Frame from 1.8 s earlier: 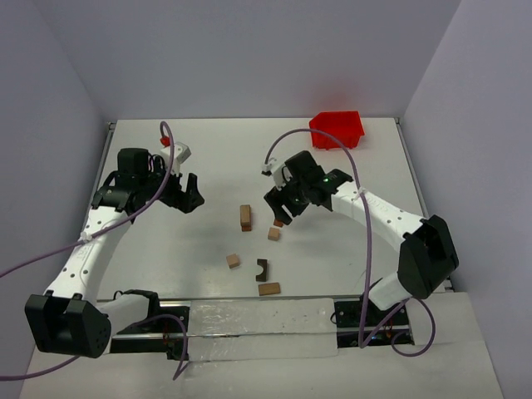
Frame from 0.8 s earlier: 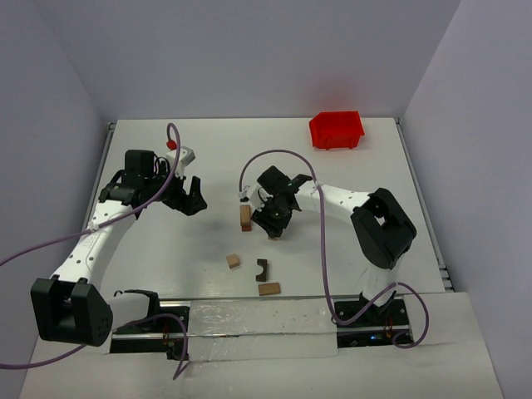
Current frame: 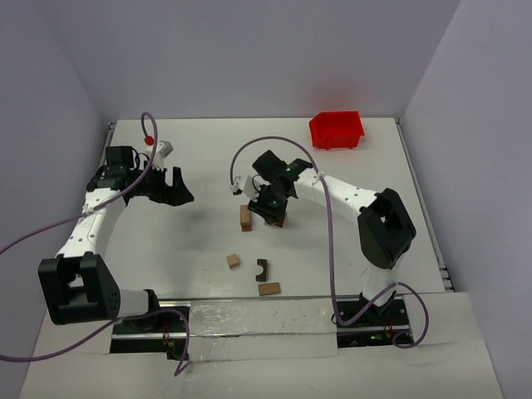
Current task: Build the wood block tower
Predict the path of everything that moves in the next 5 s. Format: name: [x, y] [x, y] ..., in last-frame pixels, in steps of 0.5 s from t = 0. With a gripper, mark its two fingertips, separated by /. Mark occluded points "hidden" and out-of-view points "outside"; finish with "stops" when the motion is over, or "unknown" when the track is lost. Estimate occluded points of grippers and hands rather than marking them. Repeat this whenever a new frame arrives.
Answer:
small light wood cube: [269, 219] [251, 205] [245, 202] stops
robot's left gripper: [175, 192]/[194, 198] [172, 192]/[189, 195] [169, 190]/[183, 189] stops
robot's right gripper: [269, 222]/[271, 214] [244, 198]/[244, 189] [245, 204]/[244, 196] [245, 207]/[244, 199] [245, 212]/[245, 205] stops

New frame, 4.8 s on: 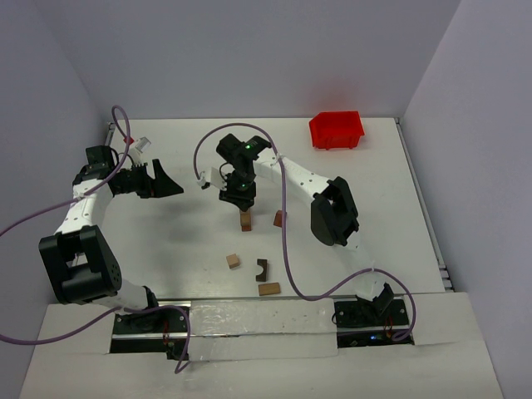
small light wood cube: [233, 261] [233, 261] [233, 261] [233, 261] [233, 261] [233, 261] [233, 261] [234, 261] [243, 245] [259, 217] [257, 212]
robot's left gripper: [169, 190]/[183, 189] [169, 190]/[183, 189] [169, 189]/[183, 190] [169, 189]/[183, 189] [168, 187]/[182, 188] [162, 180]/[178, 182] [144, 176]/[162, 174] [140, 180]/[159, 178] stops
robot's right gripper: [244, 211]/[244, 203] [244, 211]/[244, 203] [244, 212]/[244, 203] [244, 214]/[244, 202] [242, 217]/[243, 195] [231, 217]/[234, 192] [237, 269]/[249, 256] [225, 264]/[242, 252] [230, 261]/[238, 256] [260, 201]/[270, 201] [251, 221]/[261, 219]

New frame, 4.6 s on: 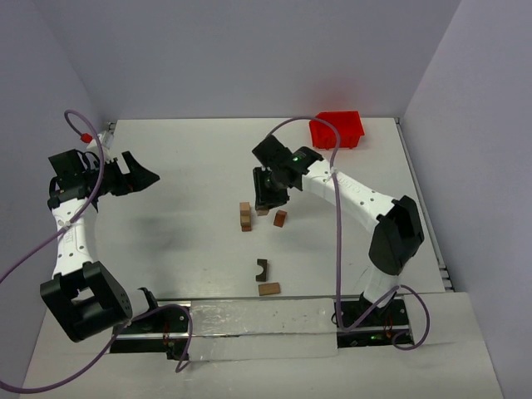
small light wood cube: [263, 209] [254, 213] [246, 217] stops
robot's right gripper: [258, 207]/[268, 207] [247, 222]/[257, 220] [243, 219]/[252, 217] [241, 217]/[251, 216] [241, 217]/[251, 216] [242, 216]/[252, 215] stops

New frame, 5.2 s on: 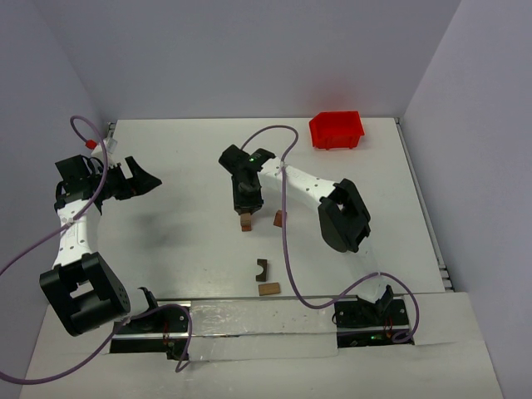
robot's left gripper: [142, 185]/[160, 180] [142, 185]/[160, 181] [142, 185]/[160, 181] [144, 184]/[162, 182] [143, 182]/[163, 188] [169, 199]/[188, 214] [172, 202]/[191, 218] [172, 202]/[191, 218] stops
robot's right gripper: [242, 213]/[251, 212] [242, 213]/[251, 213] [232, 214]/[258, 213] [231, 219]/[258, 214] [266, 227]/[283, 205] [284, 266]/[289, 240] [265, 276]/[268, 249] [269, 290]/[268, 270] [273, 294]/[271, 275] [272, 296]/[269, 283] [270, 291]/[268, 282]

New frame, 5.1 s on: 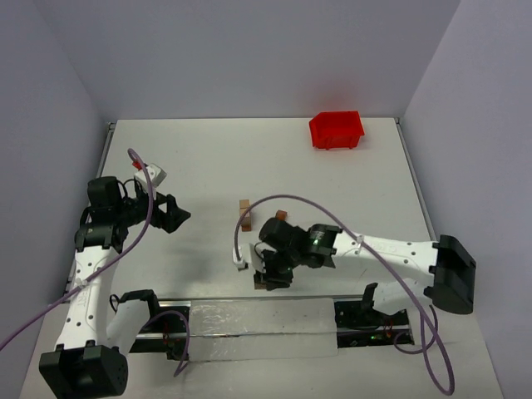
flat rectangular wood block: [265, 283] [251, 223] [258, 154] [248, 157] [241, 163] [236, 169] [235, 168] [233, 168] [231, 169] [227, 173] [230, 180]
robot's left gripper: [169, 198]/[190, 213] [187, 180]/[204, 206] [209, 170]/[224, 202] [223, 157]/[237, 188] [226, 152]/[239, 185] [225, 151]/[239, 183] [226, 154]/[239, 181] [227, 155]/[239, 181] [227, 157]/[238, 179] [221, 163]/[228, 186] [232, 163]/[233, 181]
robot's right gripper: [267, 287]/[266, 277] [252, 224]/[249, 221] [257, 153]/[254, 158] [253, 147]/[249, 154] [241, 161]/[238, 168] [236, 167]/[233, 174] [235, 166]/[232, 173] [234, 167]/[230, 174] [236, 163]/[228, 178] [269, 148]/[260, 162] [302, 143]/[309, 155]

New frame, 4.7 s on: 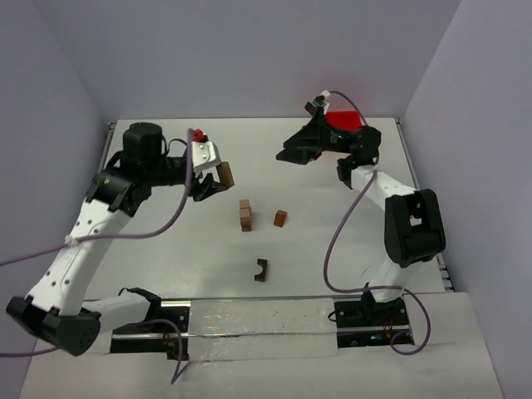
flat rectangular wood block: [225, 175] [232, 183] [239, 192] [244, 199] [244, 203] stops
robot's left gripper: [223, 164]/[228, 186] [237, 169]/[238, 187] [246, 188]/[247, 205] [243, 194]/[245, 209] [243, 197]/[245, 212] stops
robot's right gripper: [284, 144]/[276, 155] [304, 154]/[316, 164] [323, 169]/[346, 167] [326, 172]/[350, 167] [325, 175]/[349, 170] [324, 176]/[348, 171] stops

